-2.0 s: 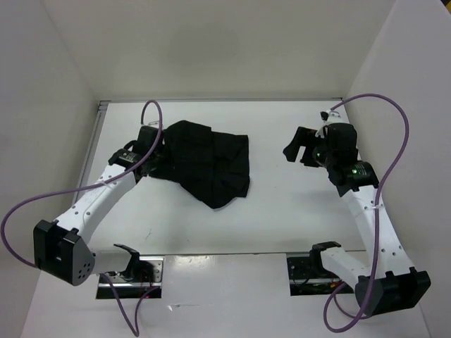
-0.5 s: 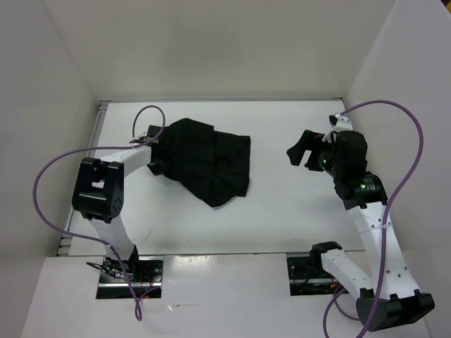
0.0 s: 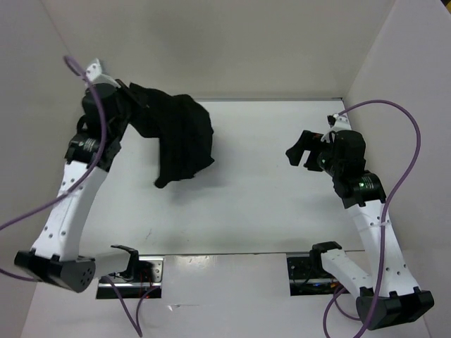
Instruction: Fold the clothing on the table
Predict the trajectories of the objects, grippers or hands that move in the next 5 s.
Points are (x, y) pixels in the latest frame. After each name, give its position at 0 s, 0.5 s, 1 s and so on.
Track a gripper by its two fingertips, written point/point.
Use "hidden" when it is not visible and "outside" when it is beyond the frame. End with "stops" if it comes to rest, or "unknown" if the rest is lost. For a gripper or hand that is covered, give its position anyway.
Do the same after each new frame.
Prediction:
black pleated skirt: (178, 134) (165, 154) (219, 172) (222, 172) (222, 171) (222, 171) (222, 171) (222, 171) (214, 163) stops
robot's left gripper: (146, 95)/(146, 95) (183, 103)/(183, 103) (244, 138)/(257, 139) (210, 135)/(222, 136) (196, 152)/(209, 157) (198, 171)/(208, 173) (206, 179)/(213, 178) (211, 162)/(211, 162) (188, 125)/(188, 125) (174, 115)/(182, 110) (174, 124)/(182, 119)
robot's right gripper: (288, 151)/(309, 155) (287, 152)/(308, 155) (289, 152)/(310, 156) (286, 158)/(304, 164) (285, 160)/(302, 167) (285, 160)/(303, 168) (285, 161)/(303, 167) (285, 161)/(304, 167) (286, 160)/(305, 167) (275, 156)/(290, 161) (267, 143)/(274, 145)

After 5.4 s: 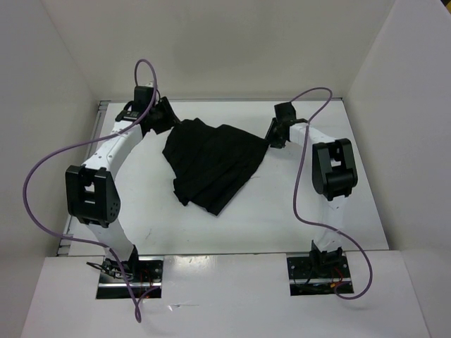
black pleated skirt: (213, 162) (213, 163) (217, 165) (219, 167) (225, 184) (228, 192) (230, 195) (230, 195) (230, 196) (230, 196) (230, 189)
robot's left gripper: (171, 127)/(180, 122) (172, 124)/(183, 121) (188, 112)/(198, 114) (194, 135)/(194, 135) (191, 168)/(191, 168) (187, 147)/(197, 147) (194, 148)/(201, 147) (194, 151)/(200, 150) (198, 154)/(201, 153) (197, 155)/(200, 155) (197, 155)/(197, 155)
robot's right gripper: (266, 143)/(271, 146) (271, 151)/(271, 151) (276, 161)/(276, 161) (279, 164)/(279, 164) (279, 161)/(279, 161) stops

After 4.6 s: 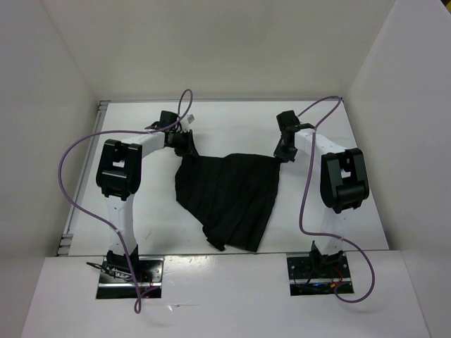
black pleated skirt: (230, 196) (230, 187) (239, 143) (234, 125) (221, 152) (219, 173) (224, 164) (224, 172) (225, 190) stops
robot's left gripper: (199, 157)/(199, 157) (194, 139)/(194, 139) (189, 97)/(189, 97) (181, 84)/(181, 84) (162, 96)/(162, 96) (185, 100)/(185, 100) (193, 107)/(193, 107) (178, 125)/(178, 125) (175, 161)/(178, 161) (173, 145)/(173, 145) (186, 168)/(186, 168)
robot's right gripper: (281, 161)/(281, 161) (284, 152)/(284, 152) (293, 104)/(293, 104) (298, 94)/(298, 94) (296, 121)/(296, 121) (268, 122)/(268, 122) (270, 122)/(270, 122) (270, 146)/(270, 146) (266, 195)/(266, 195) (272, 179)/(274, 180) (267, 203)/(267, 203)

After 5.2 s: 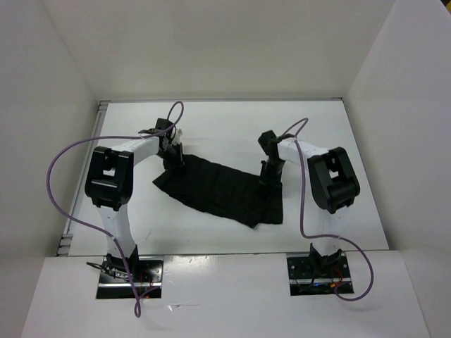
black pleated skirt: (221, 190) (232, 178) (233, 178) (233, 178) (228, 179) (226, 181) stops
robot's left gripper: (185, 174)/(185, 174) (193, 175)/(193, 175) (190, 162)/(190, 162) (189, 157)/(189, 157) (214, 162)/(214, 162) (218, 179)/(218, 179) (219, 181)/(219, 181) stops
robot's right gripper: (264, 195)/(264, 195) (264, 155)/(279, 158) (284, 167)/(300, 169) (284, 171)/(294, 174) (281, 174)/(281, 174) (277, 178)/(285, 181) (281, 172)/(290, 177) (275, 180)/(284, 186) (274, 181)/(282, 187) (281, 173)/(291, 178) (281, 177)/(291, 183)

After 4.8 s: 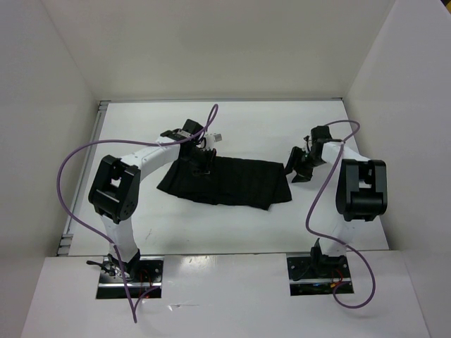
black pleated skirt: (225, 182) (224, 182) (222, 182) (222, 181) (223, 178) (221, 175) (209, 174) (201, 171) (206, 170) (224, 168) (229, 169)
robot's left gripper: (218, 183)/(218, 183) (218, 184)/(218, 184) (217, 184)/(217, 184) (218, 187)/(218, 187) (219, 194)/(219, 194) (225, 191)/(225, 191) (225, 186)/(225, 186) (176, 147)/(178, 147) (156, 168)/(156, 168) (185, 174)/(185, 174) (196, 175)/(196, 175)
robot's right gripper: (282, 176)/(292, 181) (277, 180)/(286, 186) (273, 178)/(279, 183) (273, 186)/(273, 186) (277, 180)/(277, 180) (254, 152)/(254, 152) (215, 158)/(215, 158) (219, 155)/(219, 155) (236, 149)/(236, 149) (257, 144)/(257, 144) (220, 148)/(220, 148)

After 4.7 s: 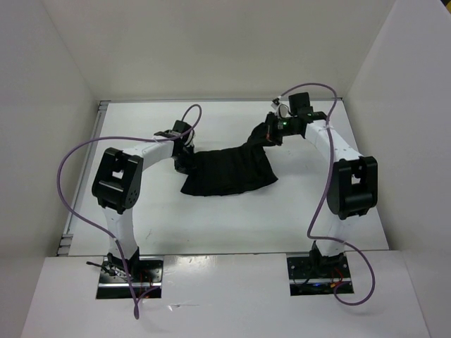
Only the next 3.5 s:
black pleated skirt: (231, 168) (227, 170) (223, 171) (220, 169) (219, 169) (219, 173) stops
robot's left gripper: (194, 175)/(194, 175) (197, 175)/(197, 175) (198, 175)/(198, 175) (173, 160)/(174, 160) (203, 139)/(203, 139) (204, 175)/(204, 175) (199, 151)/(207, 150) (181, 164)/(191, 163)
robot's right gripper: (250, 144)/(250, 144) (211, 157)/(211, 157) (199, 160)/(199, 160) (196, 149)/(203, 153) (220, 147)/(227, 151) (228, 180)/(235, 184) (237, 144)/(244, 148) (287, 143)/(301, 155)

